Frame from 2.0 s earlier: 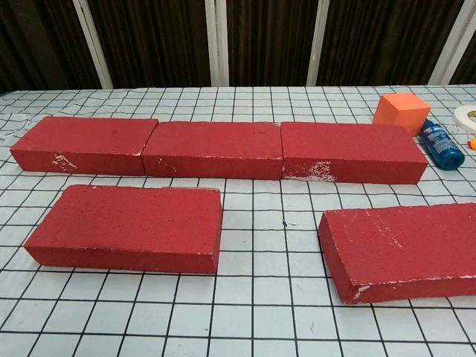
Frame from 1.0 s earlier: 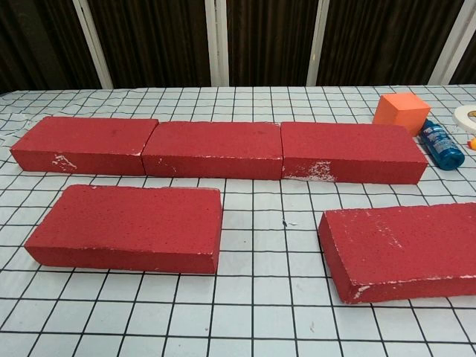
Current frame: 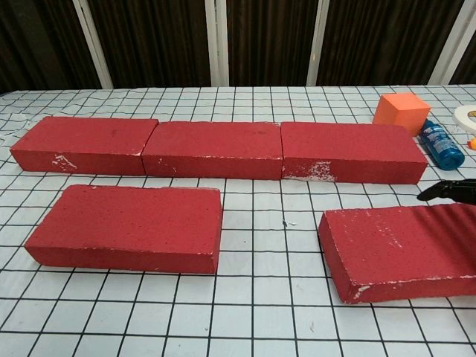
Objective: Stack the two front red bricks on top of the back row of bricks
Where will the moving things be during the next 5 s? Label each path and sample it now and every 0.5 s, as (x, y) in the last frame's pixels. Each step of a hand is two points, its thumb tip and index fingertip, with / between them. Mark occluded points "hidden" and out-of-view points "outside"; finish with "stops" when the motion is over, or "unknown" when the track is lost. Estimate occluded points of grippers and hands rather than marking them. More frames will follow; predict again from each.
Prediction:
red brick: (418, 251) (418, 251) (418, 251) (418, 251) (418, 251) (418, 252) (418, 243) (413, 206) (377, 125) (313, 97) (283, 119)
right robot hand: (475, 281)/(417, 198) (474, 286)/(403, 200) (462, 283)/(389, 199) (446, 283)/(377, 201) (442, 283)/(376, 202) (440, 283)/(377, 206) (440, 273)/(379, 201) (432, 234)/(375, 164) (385, 144)/(341, 86) (306, 107)/(286, 67) (276, 129)/(261, 93)

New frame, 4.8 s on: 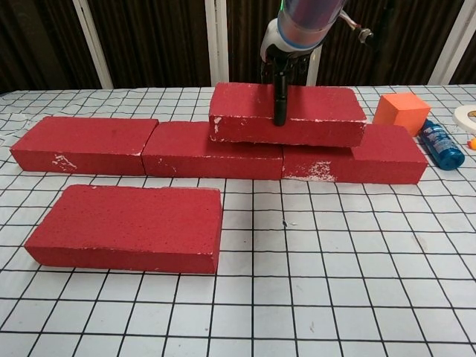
red brick: (286, 115) (279, 126) stops
right robot hand: (279, 124)/(264, 88) (271, 135)/(257, 100) (271, 137)/(258, 101) (270, 138)/(257, 101) (270, 137)/(259, 99) (270, 137)/(259, 98) (279, 115)/(264, 71) (400, 109)/(378, 59) outside outside outside
left robot hand: outside outside outside outside outside outside outside outside outside (0, 190)/(13, 112) (15, 236)/(86, 155)

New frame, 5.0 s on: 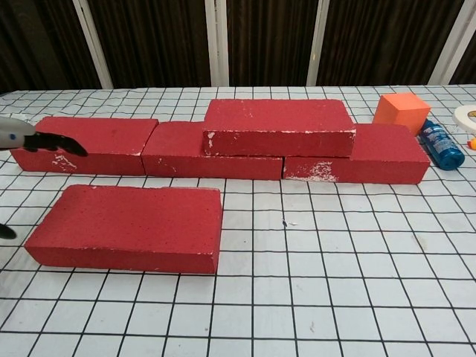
red brick: (129, 229) (129, 229) (129, 229) (134, 229) (136, 229) (136, 229) (137, 228) (139, 223) (124, 201) (102, 151) (95, 110)
left robot hand: (15, 236)/(86, 155) (80, 240)/(139, 167) (87, 245)/(139, 172) (94, 247)/(146, 174) (98, 246)/(151, 171) (98, 252)/(151, 179) (99, 255)/(149, 185) (101, 248)/(150, 182) (85, 223)/(136, 161) (65, 169)/(116, 114) (61, 122)/(105, 76)

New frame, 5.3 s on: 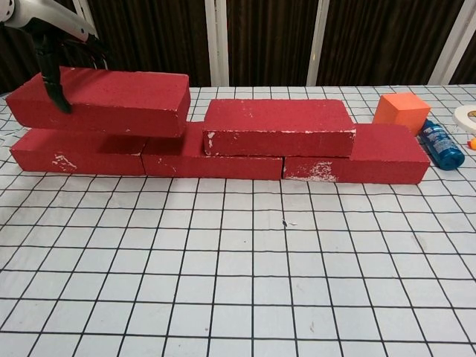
red brick: (103, 103) (113, 108) (125, 121) (128, 122) (132, 123) (136, 124) (136, 124) (138, 126) stops
left robot hand: (69, 112)/(107, 70) (81, 116)/(121, 77) (94, 128)/(134, 92) (99, 130)/(138, 94) (103, 132)/(140, 95) (109, 133)/(144, 96) (109, 134)/(144, 97) (111, 135)/(147, 98) (112, 136)/(148, 97) (113, 135)/(149, 96) (114, 129)/(147, 86)

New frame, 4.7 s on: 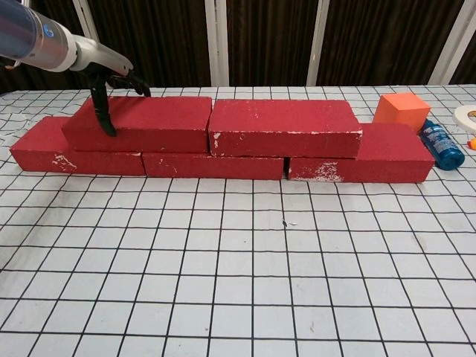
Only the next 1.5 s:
left robot hand: (115, 135)/(150, 96) (113, 126)/(146, 80) (42, 106)/(88, 40) outside

